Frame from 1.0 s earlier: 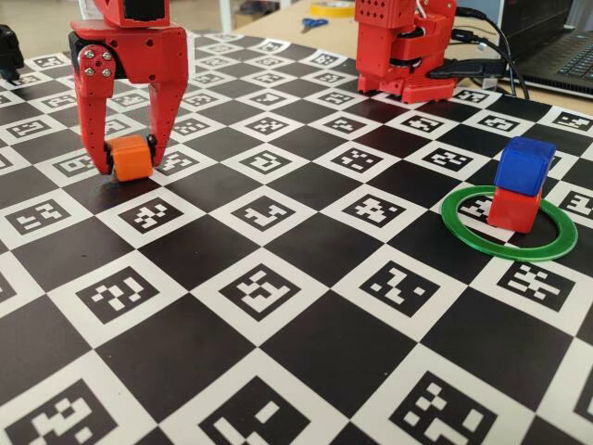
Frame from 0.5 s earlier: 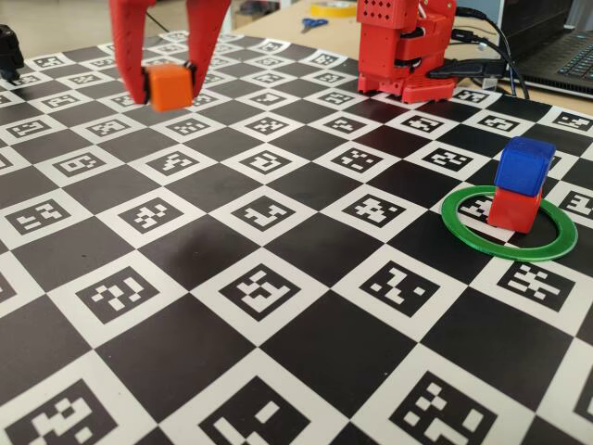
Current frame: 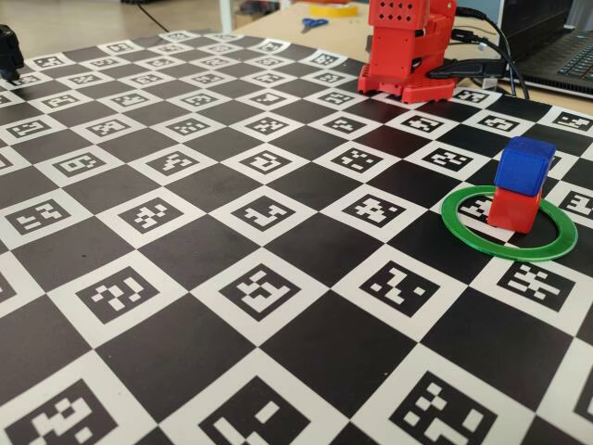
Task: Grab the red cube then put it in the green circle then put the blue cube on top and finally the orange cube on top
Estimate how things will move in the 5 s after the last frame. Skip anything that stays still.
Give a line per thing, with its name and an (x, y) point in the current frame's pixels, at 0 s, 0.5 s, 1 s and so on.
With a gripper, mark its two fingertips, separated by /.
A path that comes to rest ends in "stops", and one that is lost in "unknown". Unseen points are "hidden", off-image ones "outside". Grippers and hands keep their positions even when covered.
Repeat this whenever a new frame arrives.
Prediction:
orange cube: hidden hidden (574, 4) (576, 44) (575, 77) (547, 103) (543, 113) (538, 125) stops
red robot gripper: outside outside (578, 25)/(582, 13) (576, 68)/(580, 52) (573, 103)/(577, 84) (535, 129)/(547, 110) (531, 138)/(543, 120) (526, 151)/(538, 132) (524, 158)/(537, 134) (520, 141)/(533, 113) outside

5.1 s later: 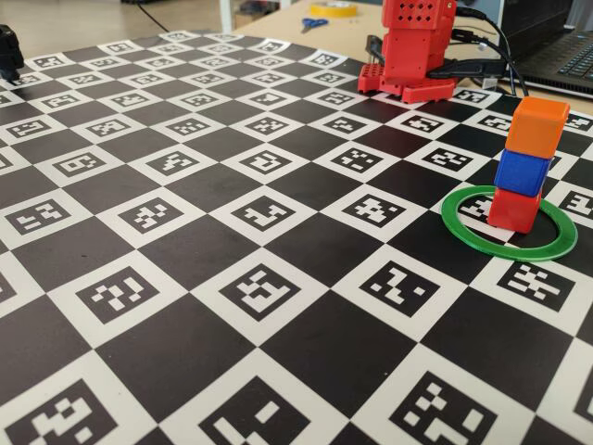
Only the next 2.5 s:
red robot gripper: outside outside (318, 31)/(313, 30) (320, 71)/(315, 71) (326, 99)/(320, 99) (326, 111)/(320, 112)

